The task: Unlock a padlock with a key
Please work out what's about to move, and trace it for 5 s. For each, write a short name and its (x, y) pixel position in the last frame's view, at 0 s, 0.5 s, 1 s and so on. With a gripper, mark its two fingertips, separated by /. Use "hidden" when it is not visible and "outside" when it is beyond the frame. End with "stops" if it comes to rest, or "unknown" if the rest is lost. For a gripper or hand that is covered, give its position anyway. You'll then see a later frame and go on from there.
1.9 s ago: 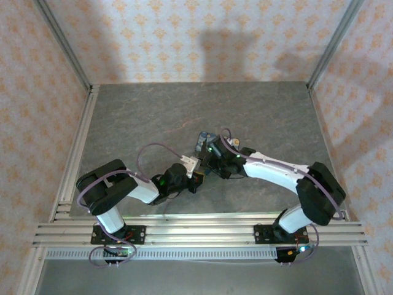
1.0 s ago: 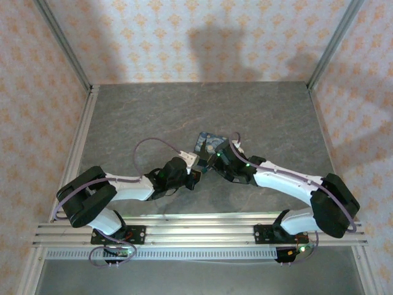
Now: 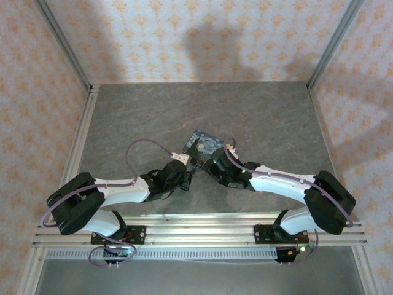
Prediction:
small blue padlock: (193, 170) (196, 170) (204, 173) (206, 172) stops
robot's left gripper: (192, 175)/(192, 175) (195, 176)/(195, 176) (202, 178)/(202, 178) (204, 180)/(204, 180) (207, 177)/(207, 177) (208, 176)/(209, 176) (207, 176)/(207, 176) (209, 175)/(209, 175) (209, 175)/(209, 175) (208, 174)/(208, 174) (201, 176)/(206, 175)
robot's right gripper: (203, 170)/(211, 173) (203, 168)/(210, 172) (207, 174)/(214, 178) (209, 175)/(216, 179) (213, 178)/(217, 182) (209, 174)/(214, 179) (206, 172)/(210, 177) (207, 168)/(212, 173) (207, 170)/(212, 176) (207, 170)/(208, 172) (207, 170)/(208, 170)

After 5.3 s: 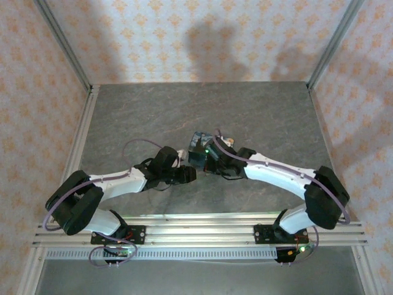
small blue padlock: (207, 170) (217, 176) (218, 173) (218, 171) (217, 171) (217, 171) (214, 170) (211, 170) stops
small silver keys on a ring: (207, 175) (219, 181) (221, 180) (222, 179) (219, 179) (217, 178) (212, 177) hidden hidden hidden hidden
robot's left gripper: (192, 177)/(198, 176) (188, 175)/(194, 175) (190, 173)/(195, 173) (191, 164)/(197, 164) (197, 160)/(203, 160) (197, 158)/(203, 158) (187, 170)/(193, 171) (202, 175)/(207, 179) stops
robot's right gripper: (208, 168)/(208, 168) (220, 175)/(220, 175) (218, 173)/(218, 172) (219, 170)/(219, 170) (217, 173)/(218, 173) (216, 172)/(216, 172) (214, 172)/(214, 172) (211, 171)/(211, 171) stops

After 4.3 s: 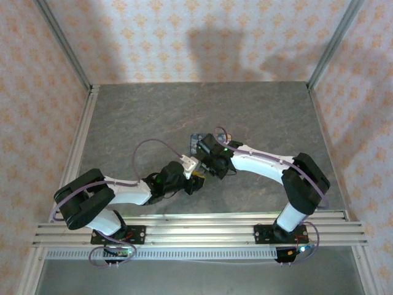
blue Starry Night tin box: (211, 150) (213, 151) (215, 152) (217, 152) (220, 153) (222, 153) (219, 154) (217, 154) (215, 156) stops
small silver keys on a ring: hidden hidden (207, 173) (210, 174) (215, 176) (217, 178) hidden hidden hidden hidden hidden
robot's left gripper: (202, 175)/(206, 179) (204, 175)/(208, 179) (203, 178)/(206, 182) (208, 173)/(211, 177) (211, 174)/(211, 174) (211, 172)/(211, 172) (209, 173)/(209, 173) (203, 172)/(203, 172) (200, 174)/(200, 174) (202, 173)/(202, 173) (205, 175)/(205, 175)
robot's right gripper: (206, 171)/(207, 172) (208, 171)/(208, 171) (208, 172)/(208, 172) (207, 172)/(208, 172) (209, 171)/(210, 172) (207, 171)/(215, 176) (217, 168)/(226, 173) (217, 170)/(225, 175) (204, 173)/(211, 176) stops

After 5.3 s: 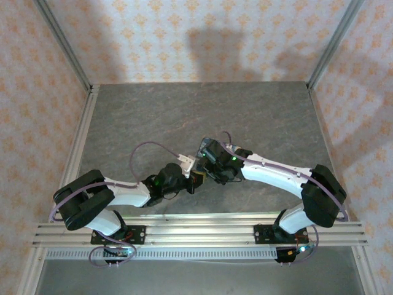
blue Starry Night tin box: (217, 159) (220, 160) (219, 160) (222, 159) (224, 156) (226, 152) (227, 148) (228, 146) (235, 146) (232, 145) (216, 147)
small blue padlock: (209, 175) (212, 178) (212, 178) (216, 177) (221, 174) (227, 169) (233, 164) (237, 160) (243, 160) (235, 162) (210, 166)
small silver keys on a ring: hidden hidden hidden (215, 182) (218, 179) (224, 174) (229, 169) (234, 165) (240, 164) (243, 165) hidden
robot's left gripper: (206, 176)/(207, 177) (208, 178)/(208, 178) (209, 180)/(209, 180) (208, 179)/(210, 181) (204, 175)/(208, 180) (202, 176)/(207, 180) (201, 175)/(206, 180) (202, 176)/(207, 180) (205, 168)/(210, 172) (205, 169)/(210, 173) (183, 150)/(190, 153)
robot's right gripper: (203, 172)/(210, 176) (204, 175)/(212, 179) (209, 178)/(209, 178) (211, 177)/(211, 178) (230, 178)/(230, 178) (219, 160)/(219, 160) (228, 163)/(229, 163) (237, 162)/(237, 162) (245, 161)/(245, 161) (242, 159)/(242, 159) (203, 166)/(204, 166)

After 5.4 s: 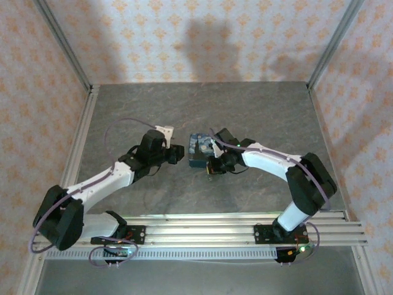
blue Starry Night tin box: (210, 151) (209, 148) (208, 146) (204, 145) (200, 145) stops
small blue padlock: (209, 171) (206, 169) (203, 170) (199, 167) (194, 166) hidden hidden hidden (252, 161) stops
small silver keys on a ring: (210, 178) (206, 174) (203, 177) (201, 174) (197, 172) hidden hidden hidden (250, 168) stops
robot's left gripper: (179, 147)/(185, 149) (183, 151)/(189, 153) (176, 158)/(182, 158) (175, 162)/(181, 162) (174, 164)/(179, 163) (159, 156)/(168, 155) (140, 159)/(161, 157) (138, 157)/(160, 155) (152, 159)/(172, 159) (142, 140)/(165, 143) (125, 140)/(148, 143)
robot's right gripper: (207, 173)/(207, 173) (206, 168)/(207, 168) (205, 165)/(205, 165) (199, 158)/(199, 158) (193, 155)/(193, 155) (186, 159)/(186, 158) (178, 153)/(178, 153) (208, 133)/(208, 133) (246, 162)/(250, 162) (251, 140)/(271, 138) (267, 147)/(291, 148)

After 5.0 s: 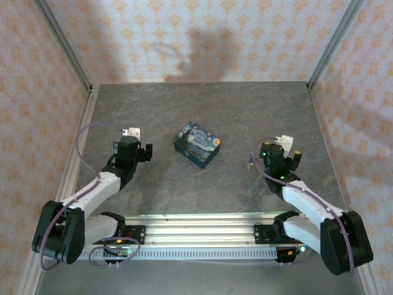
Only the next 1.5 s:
robot's left gripper: (125, 140)/(148, 143) (116, 137)/(138, 136) (123, 138)/(144, 138) (122, 137)/(143, 137)
robot's right gripper: (267, 147)/(291, 149) (273, 139)/(296, 144) (269, 133)/(291, 136) (268, 135)/(290, 138)

